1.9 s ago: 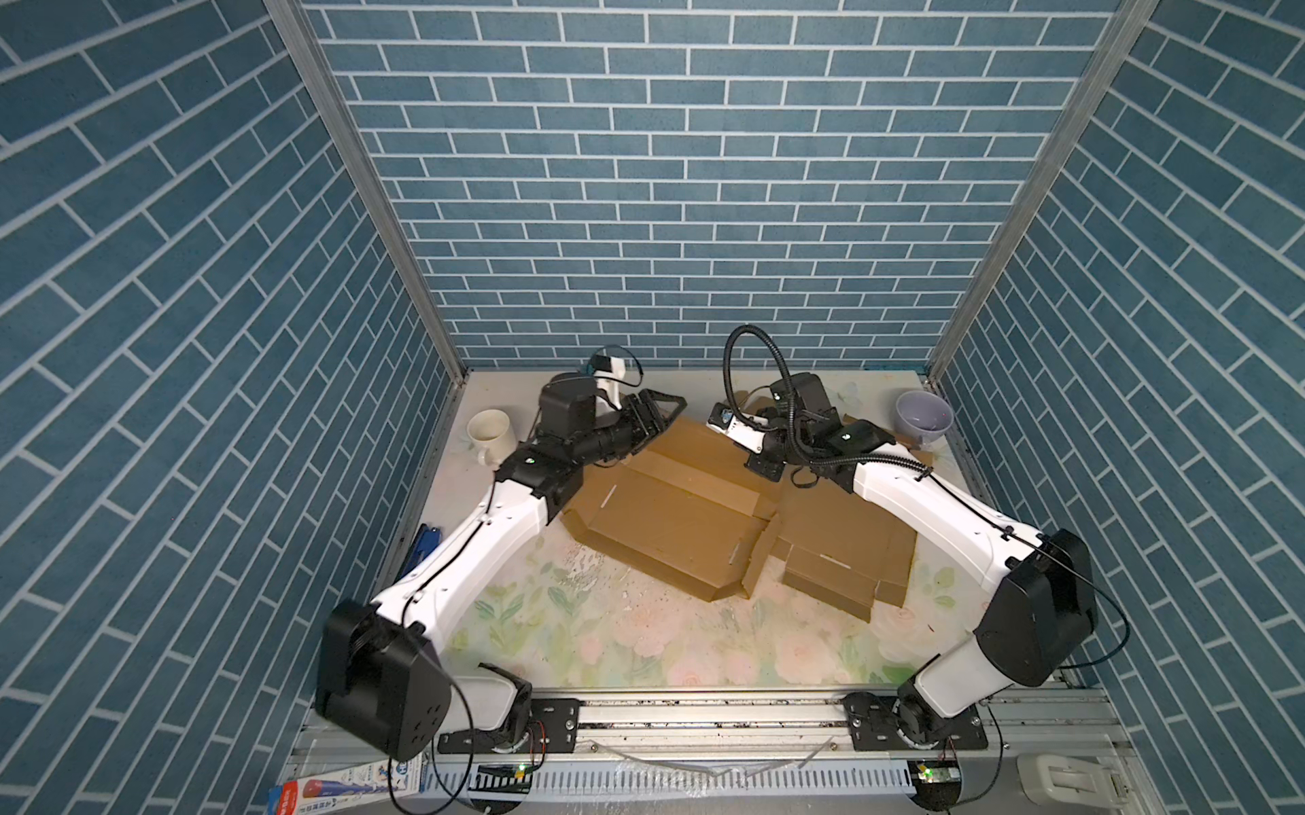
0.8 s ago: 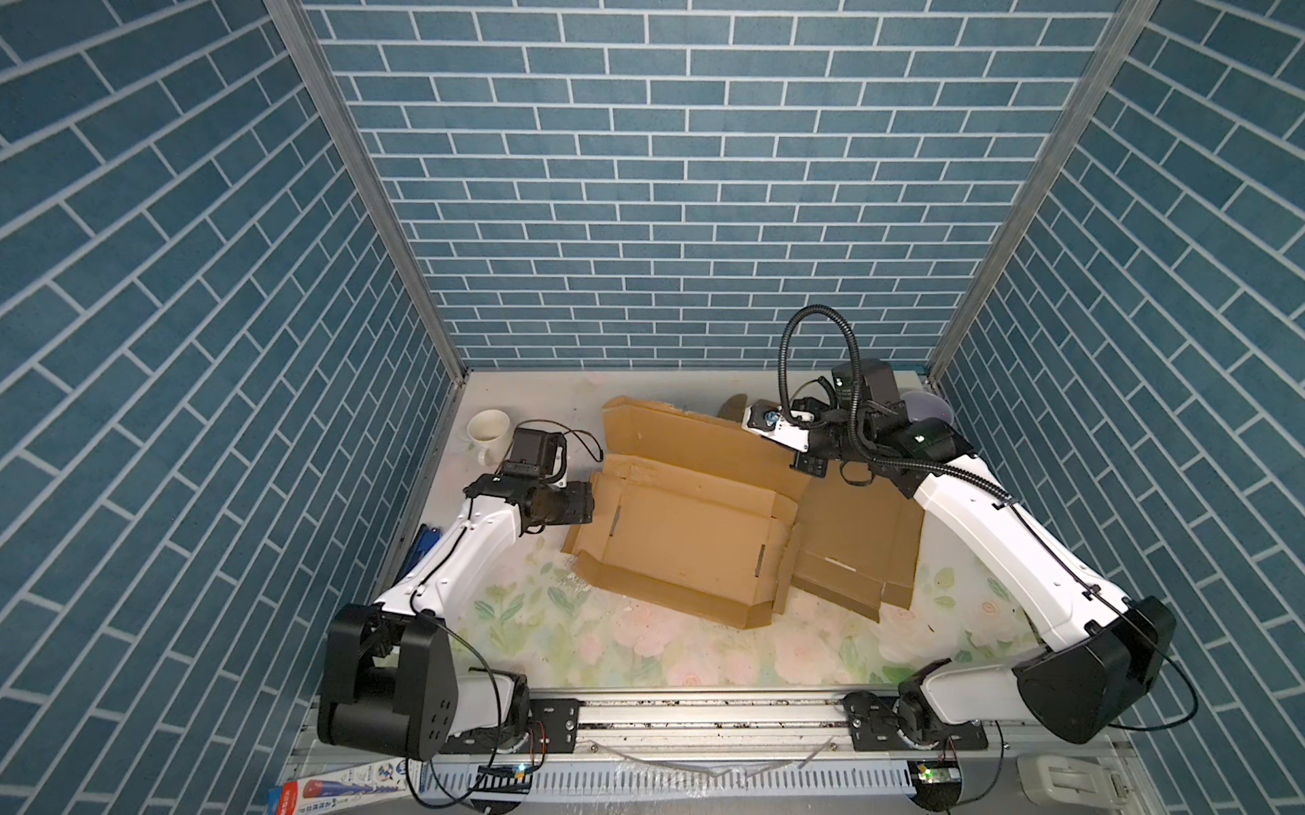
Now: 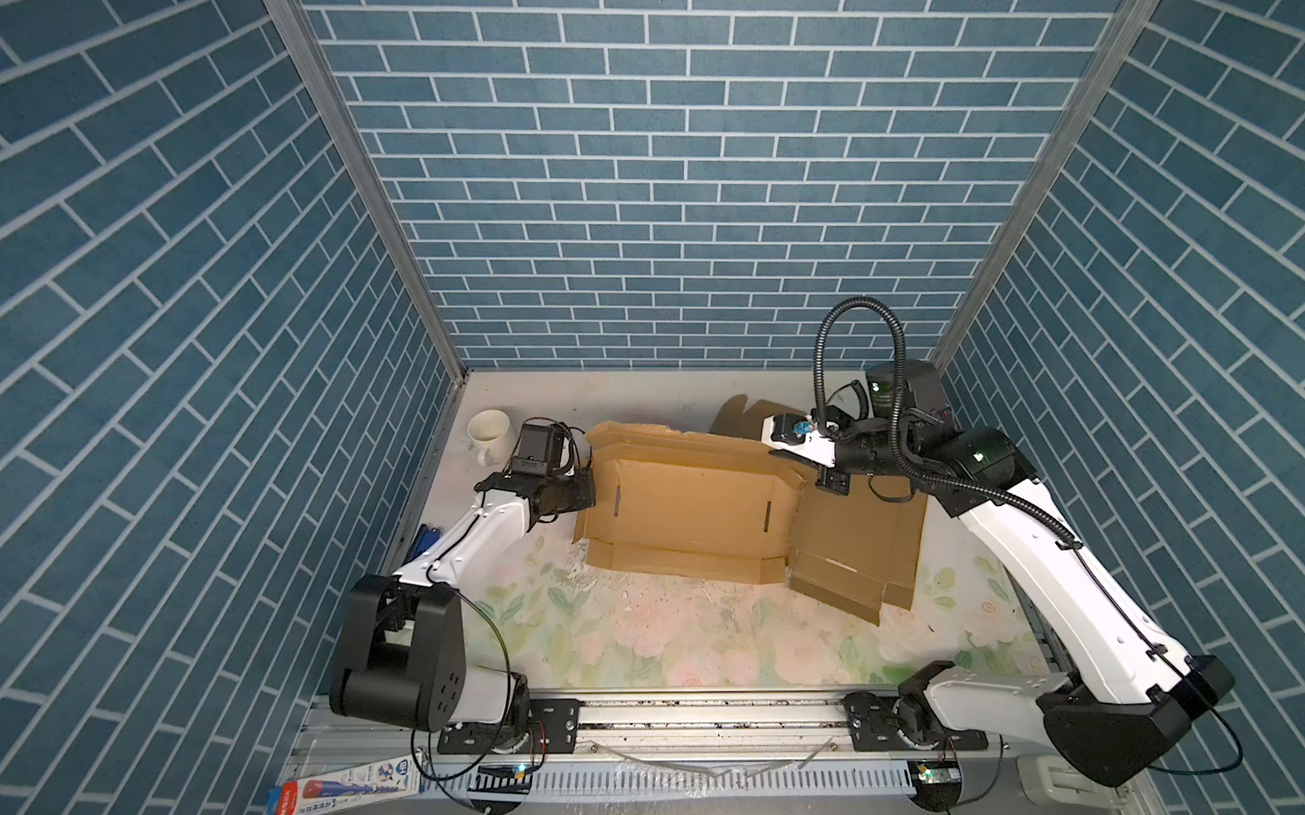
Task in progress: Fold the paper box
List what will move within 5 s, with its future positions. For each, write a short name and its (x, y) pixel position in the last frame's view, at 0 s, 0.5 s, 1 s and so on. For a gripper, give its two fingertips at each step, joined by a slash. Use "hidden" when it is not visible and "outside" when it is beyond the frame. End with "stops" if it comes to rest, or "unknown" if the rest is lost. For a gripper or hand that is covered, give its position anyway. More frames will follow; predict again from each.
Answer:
brown cardboard box: (691, 503) (689, 509) (691, 503) (688, 521) (694, 510) (701, 504) (703, 504) (707, 500) (701, 501) (663, 513) (669, 526)
robot's left gripper: (588, 490)/(590, 490) (587, 498)/(593, 497) (588, 492)/(593, 491) (573, 495)/(598, 489) (630, 503)/(652, 503) (677, 528)/(691, 527) (656, 520)/(676, 520) (598, 562)/(630, 547) (628, 548)/(639, 541) (603, 450)/(610, 449) (570, 482)/(600, 481)
robot's right gripper: (773, 450)/(773, 450) (769, 449)/(769, 449) (770, 449)/(770, 448) (771, 450)/(771, 449) (774, 440)/(774, 440) (769, 450)/(770, 450) (774, 450)/(775, 449) (791, 447)/(792, 447) (791, 463)/(792, 463) (738, 542)/(747, 541) (788, 530)/(811, 532)

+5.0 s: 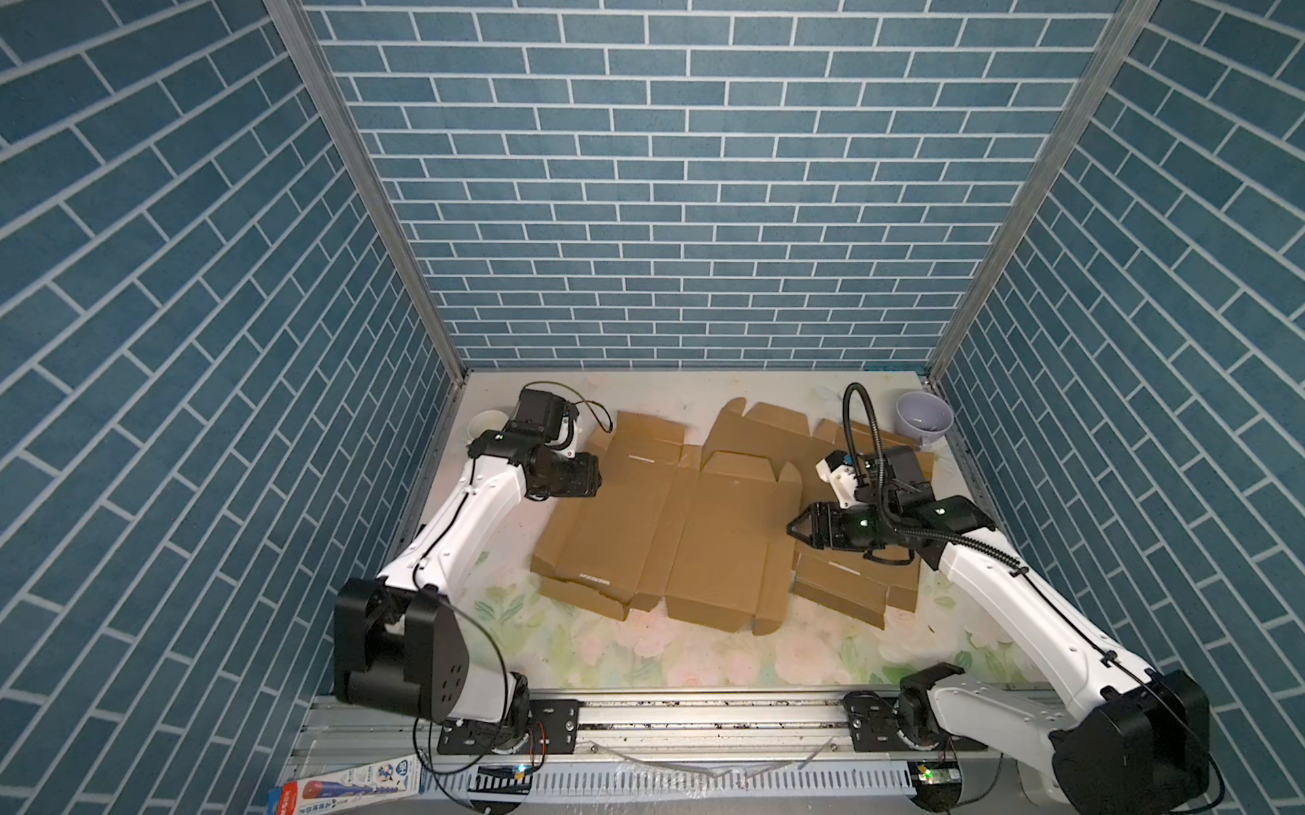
brown cardboard box: (669, 526) (669, 526) (669, 526) (663, 530) (676, 489) (689, 485) (667, 554) (669, 552) (669, 553) (667, 550) (664, 531)
robot's left gripper: (570, 482)/(600, 481) (543, 479)/(582, 473) (593, 510)/(620, 503) (594, 506)/(620, 499) (594, 474)/(620, 467) (628, 462)/(654, 458) (661, 469)/(683, 466) (662, 504)/(680, 500) (658, 515)/(675, 511) (659, 519)/(676, 515) (594, 454)/(620, 449)
robot's right gripper: (788, 530)/(811, 532) (750, 456)/(773, 449) (674, 426)/(691, 417) (663, 426)/(664, 426) (740, 366)/(740, 366) (802, 442)/(802, 442) (801, 478)/(823, 481) (728, 432)/(749, 421) (711, 454)/(724, 446) (717, 459)/(719, 458) (733, 427)/(733, 426)

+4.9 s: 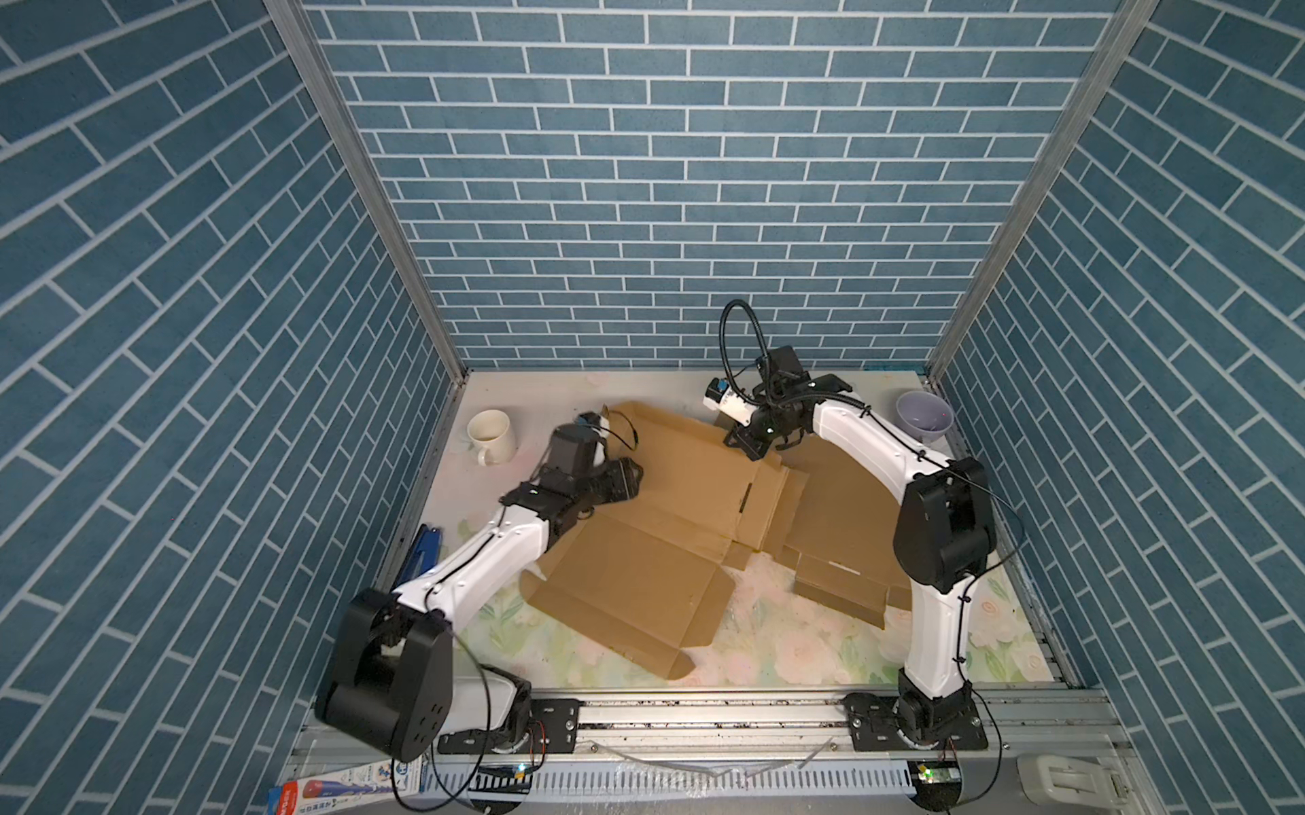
brown cardboard box: (661, 534) (678, 521) (693, 510) (693, 513) (696, 513) (702, 518) (709, 525) stops
robot's left gripper: (617, 476)/(642, 472) (559, 451)/(591, 440) (584, 426)/(621, 423) (623, 401)/(662, 406) (635, 413)/(666, 416) (566, 401)/(595, 402) (611, 426)/(635, 435) (624, 454)/(641, 463) (622, 457)/(639, 469) (591, 437)/(610, 448) (621, 442)/(632, 452)
robot's right gripper: (727, 442)/(728, 442) (742, 424)/(742, 424) (748, 442)/(748, 441) (747, 440)/(747, 439) (749, 437)/(749, 437) (759, 446)/(760, 445) stops

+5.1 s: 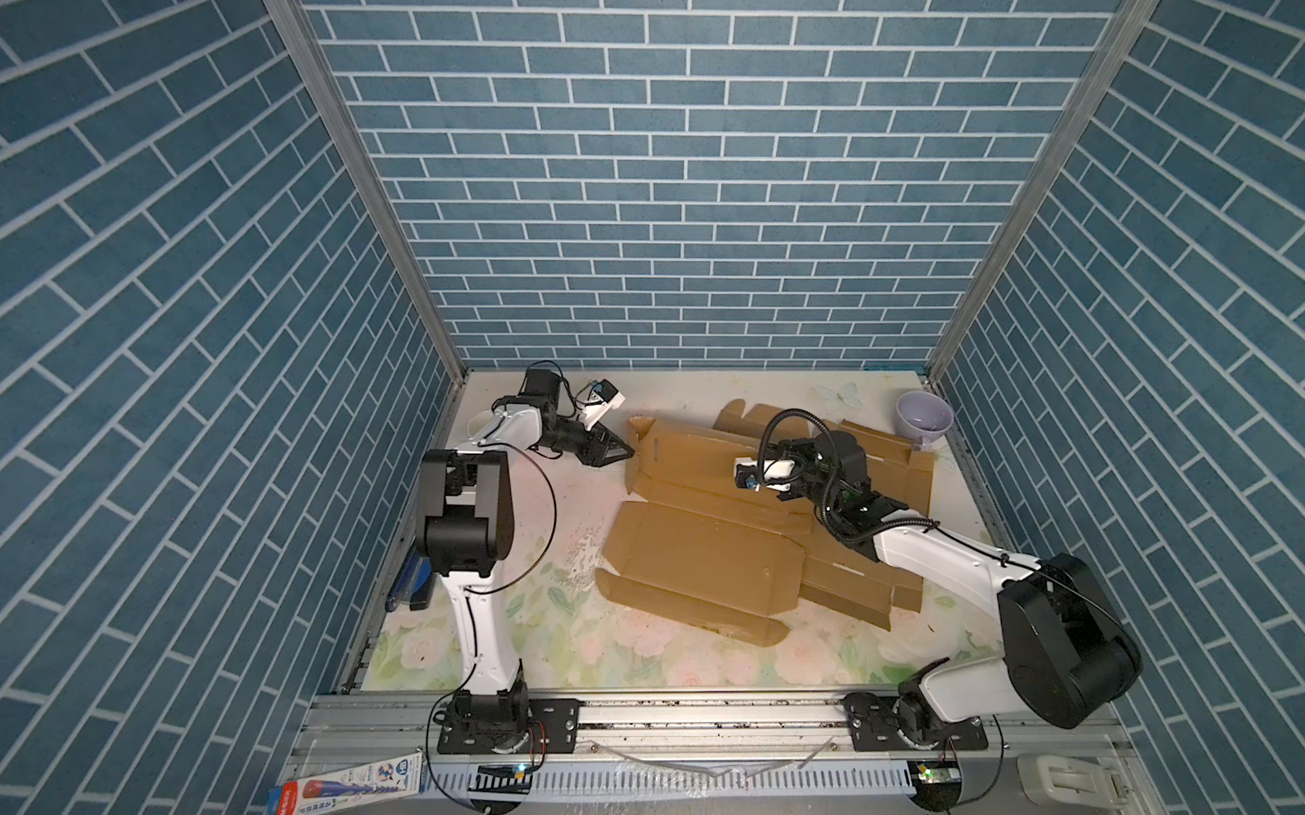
robot's left gripper: (624, 444)/(633, 453) (638, 457)/(644, 464) (643, 456)/(654, 467) (644, 454)/(656, 463) (644, 459)/(659, 469) (639, 450)/(649, 455) (647, 450)/(648, 451) (643, 456)/(644, 456) (636, 467)/(637, 467) stops
robot's right gripper: (764, 446)/(764, 446) (762, 446)/(763, 445) (761, 446)/(761, 445) (761, 446)/(761, 445) (758, 445)/(758, 444) (756, 446)/(756, 445) (755, 446)/(755, 445) (760, 451)/(775, 422) (790, 424)/(812, 428) (775, 459)/(801, 467) (790, 439)/(808, 447)

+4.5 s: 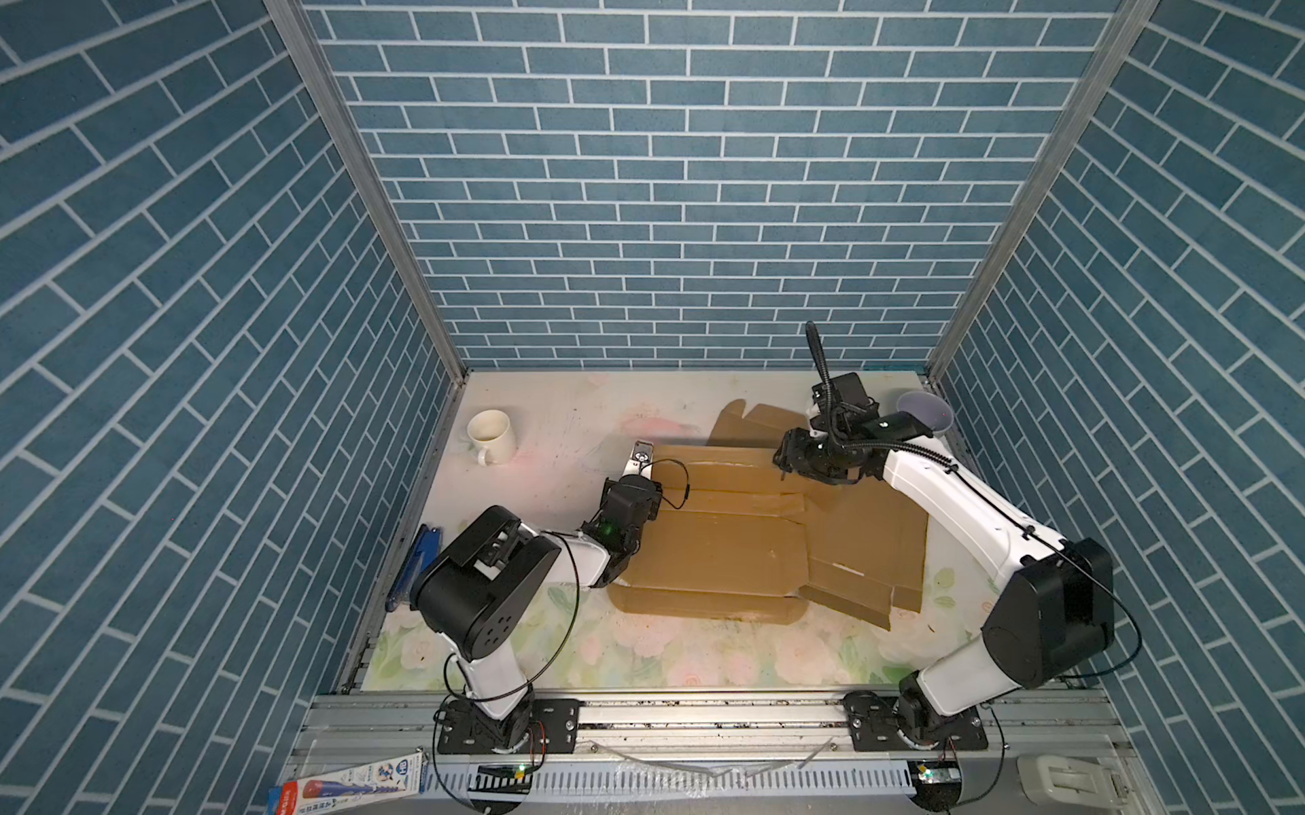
robot's right gripper: (775, 459)/(801, 467) (790, 439)/(808, 447) (842, 446)/(861, 446) (813, 483)/(828, 473) (802, 492)/(816, 477) (780, 482)/(798, 466) (797, 483)/(821, 475) (802, 516)/(816, 516) (777, 558)/(782, 557) (860, 458)/(871, 460) (822, 464)/(834, 463)

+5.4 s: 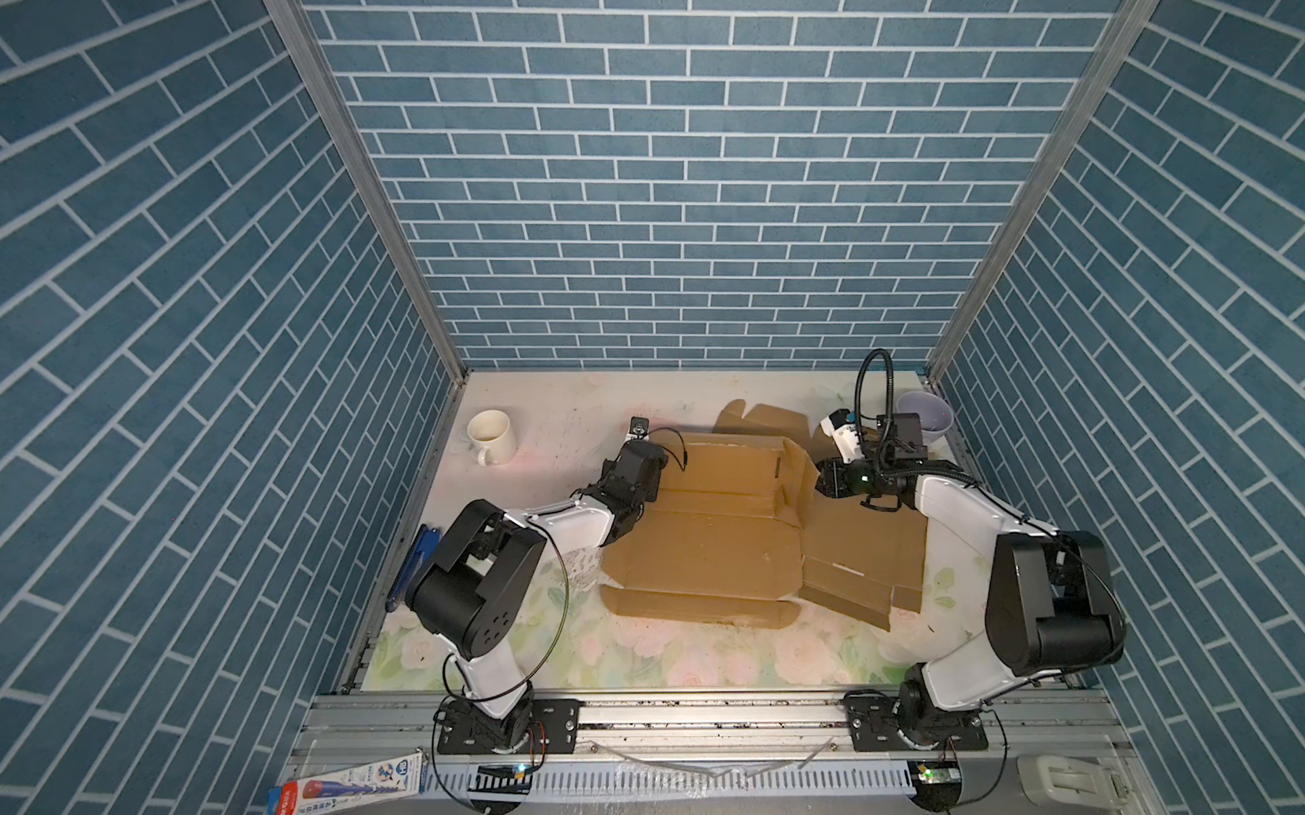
brown cardboard box: (708, 526) (704, 526) (708, 520) (702, 517) (701, 508) (704, 494) (702, 478) (710, 462) (713, 454) stops
robot's left gripper: (633, 464)/(634, 464) (633, 464)/(635, 464) (634, 462)/(636, 462) (622, 459)/(623, 459) (617, 462)/(619, 462) (605, 468)/(606, 467) (595, 473)/(596, 473) (610, 487)/(611, 486) (621, 502)/(625, 498) (617, 512)/(635, 495) (618, 525)/(635, 511)
robot's right gripper: (801, 476)/(809, 474) (779, 494)/(794, 486) (766, 459)/(781, 452) (768, 448)/(768, 448) (762, 451)/(768, 451) (750, 440)/(781, 435) (782, 497)/(813, 508) (753, 514)/(776, 526) (755, 496)/(759, 497) (759, 486)/(759, 486) (760, 487)/(761, 487)

